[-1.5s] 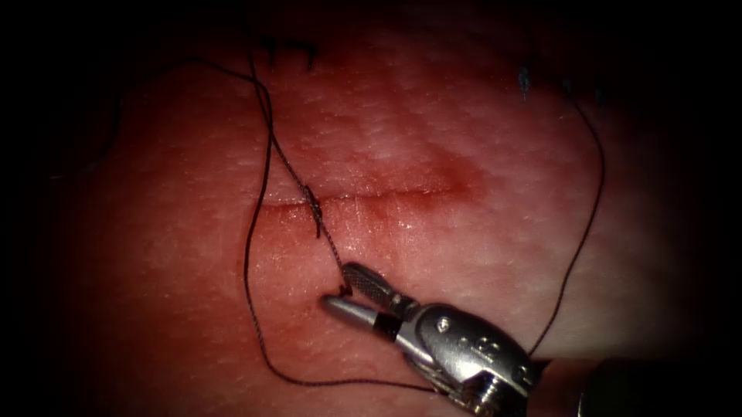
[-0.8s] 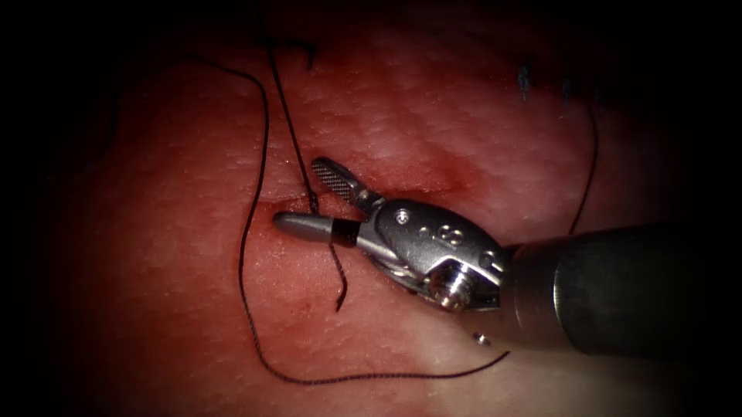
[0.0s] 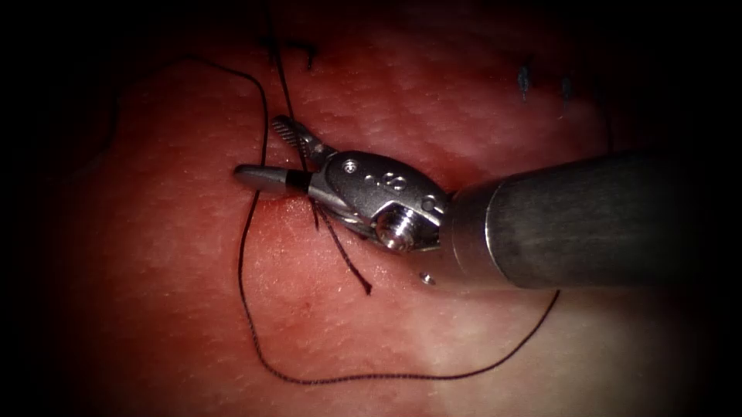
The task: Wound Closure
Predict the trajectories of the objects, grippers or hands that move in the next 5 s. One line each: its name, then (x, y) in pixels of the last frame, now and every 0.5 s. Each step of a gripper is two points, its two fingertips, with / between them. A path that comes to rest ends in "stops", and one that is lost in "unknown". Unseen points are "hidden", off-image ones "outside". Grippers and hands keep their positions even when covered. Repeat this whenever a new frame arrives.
left gripper: outside outside outside outside outside outside (79, 137)/(114, 243) (181, 177)/(206, 292) (284, 218)/(299, 341) (350, 248)/(359, 359) (363, 262)/(368, 331)
right gripper: (275, 120)/(235, 173) (334, 145)/(294, 203) (394, 169)/(353, 234) (486, 226)/(481, 237) (480, 221)/(454, 290) (472, 231)/(442, 312) (464, 246)/(435, 327) (470, 263)/(450, 345) (475, 280)/(466, 363) (477, 288)/(474, 371) (474, 281)/(471, 364)

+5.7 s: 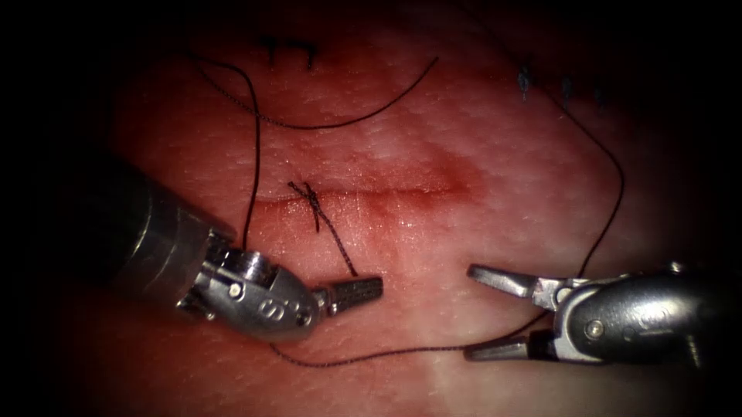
short black suture tail: (357, 283) (315, 264) (289, 257) (291, 255) (293, 256) (297, 264) (228, 276) (109, 290) hidden hidden hidden
left gripper: (380, 281)/(381, 292) (330, 260)/(333, 272) (299, 251)/(303, 264) (306, 250)/(310, 262) (311, 248)/(314, 262) (313, 257)/(317, 269) (238, 275)/(241, 287) (110, 299)/(112, 313) outside outside outside
right gripper: (470, 271)/(466, 353) (404, 235)/(403, 296) (317, 199)/(320, 278) (262, 186)/(267, 262) (236, 193)/(243, 266) (237, 224)/(241, 254) (268, 216)/(267, 254) (318, 183)/(313, 263) (331, 183)/(324, 263) (344, 183)/(335, 264) (357, 183)/(347, 264)

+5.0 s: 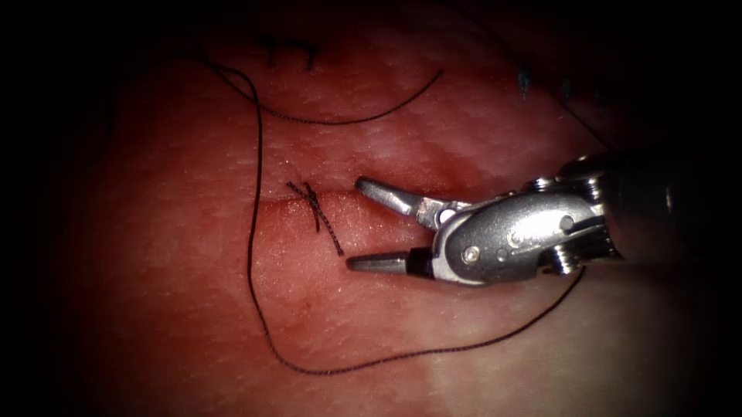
curved suture needle: (97, 155) (97, 155) (101, 163) (126, 169) (225, 149) (328, 155) (377, 164) (379, 175) (401, 192) (425, 208) (390, 215)
long black suture thread: (357, 217) (357, 217) (361, 221) (378, 221) (439, 198) (479, 176) (491, 168) stops
left gripper: outside (92, 175)/(96, 190) (96, 174)/(100, 187) (122, 169)/(125, 180) (220, 146)/(226, 164) (334, 146)/(344, 169) (392, 153)/(404, 176) (396, 165)/(408, 188) (358, 143)/(390, 235) (322, 114)/(368, 288) (367, 170)/(369, 290)
right gripper: (357, 183)/(347, 264) (355, 185)/(344, 266) (352, 189)/(341, 271) (374, 189)/(358, 271) (491, 161)/(456, 243) (605, 152)/(566, 221) (573, 136)/(526, 180) (465, 116)/(432, 136) (445, 119)/(428, 136) (459, 136)/(448, 162) (417, 151)/(415, 187)

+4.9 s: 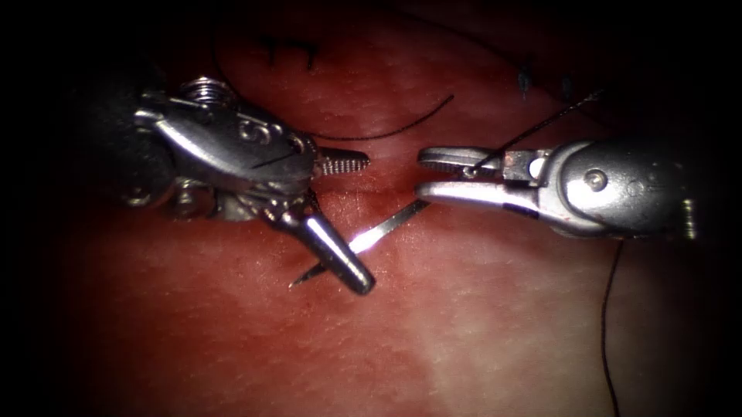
curved suture needle: (394, 220) (373, 217) (352, 232) (348, 242) (361, 240) (389, 213) (422, 170) (454, 125) (423, 126) (414, 129) (416, 132)
long black suture thread: (495, 168) (486, 168) (481, 168) (481, 165) (486, 158) (492, 155) (484, 140) (473, 122) (455, 122) (449, 124) (449, 124)
left gripper: (369, 159)/(370, 290) (358, 206)/(365, 294) (358, 251)/(360, 291) (372, 271)/(370, 287) (393, 265)/(394, 283) (377, 195)/(386, 319) (385, 195)/(395, 327) (400, 217)/(412, 324) (379, 241)/(395, 346) (362, 237)/(378, 345) (357, 228)/(372, 335)
right gripper: (420, 155)/(417, 190) (398, 158)/(397, 195) (377, 176)/(376, 213) (376, 142)/(354, 232) (378, 151)/(355, 211) (395, 153)/(378, 186) (417, 124)/(407, 153) (441, 89)/(437, 116) (407, 88)/(403, 114) (398, 92)/(393, 117) (399, 95)/(395, 120)

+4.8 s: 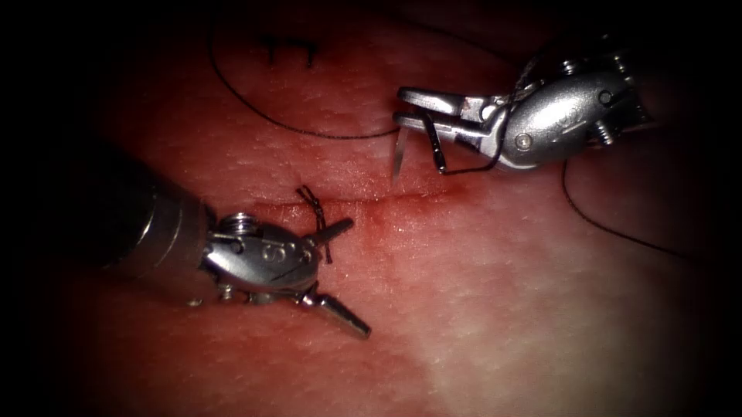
curved suture needle: (416, 130) (415, 134) (394, 144) (384, 142) (374, 152) (367, 179) (360, 205) (355, 221) (357, 223) (364, 229) (370, 243)
long black suture thread: (449, 124) (449, 124) (439, 131) (432, 133) (429, 138) (428, 152) (427, 165) (428, 174) (431, 176) (432, 178) (436, 190)
left gripper: (352, 222)/(369, 335) (363, 236)/(378, 335) (350, 240)/(362, 335) (337, 246)/(349, 349) (334, 248)/(345, 354) (336, 248)/(348, 356) (338, 249)/(350, 358) (338, 248)/(349, 358) (334, 247)/(345, 357) (332, 247)/(342, 358) (327, 246)/(339, 356)
right gripper: (399, 94)/(394, 118) (400, 97)/(395, 122) (377, 108)/(373, 132) (367, 106)/(364, 129) (359, 116)/(355, 137) (353, 147)/(349, 168) (346, 178)/(342, 199) (341, 197)/(336, 220) (342, 201)/(337, 227) (349, 207)/(344, 235) (356, 221)/(350, 250)

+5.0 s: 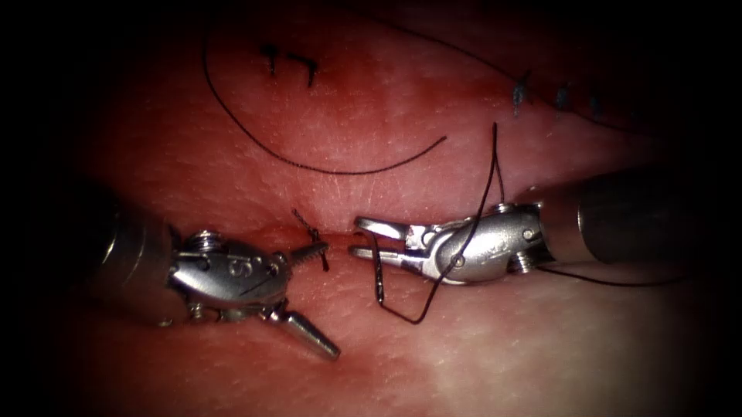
curved suture needle: (370, 243) (361, 234) (353, 256) (374, 259) (383, 247) (378, 239) (374, 238) (361, 241) (348, 244) (344, 252) (338, 244)
long black suture thread: (436, 190) (432, 191) (427, 201) (433, 203) (440, 206) (437, 208) (435, 205) (423, 203) (412, 201) (407, 205) (405, 206)
left gripper: (327, 246)/(339, 356) (329, 249)/(340, 358) (327, 252)/(336, 361) (329, 249)/(340, 358) (344, 243)/(356, 348) (353, 255)/(364, 351) (359, 257)/(368, 348) (351, 257)/(358, 348) (344, 256)/(348, 347) (339, 258)/(343, 348) (339, 257)/(343, 350)
right gripper: (356, 221)/(350, 250) (348, 213)/(341, 243) (335, 234)/(331, 264) (355, 232)/(352, 264) (375, 213)/(366, 277) (395, 214)/(385, 281) (396, 212)/(386, 274) (372, 221)/(367, 264) (347, 230)/(347, 255) (337, 243)/(341, 259) (369, 197)/(356, 252)

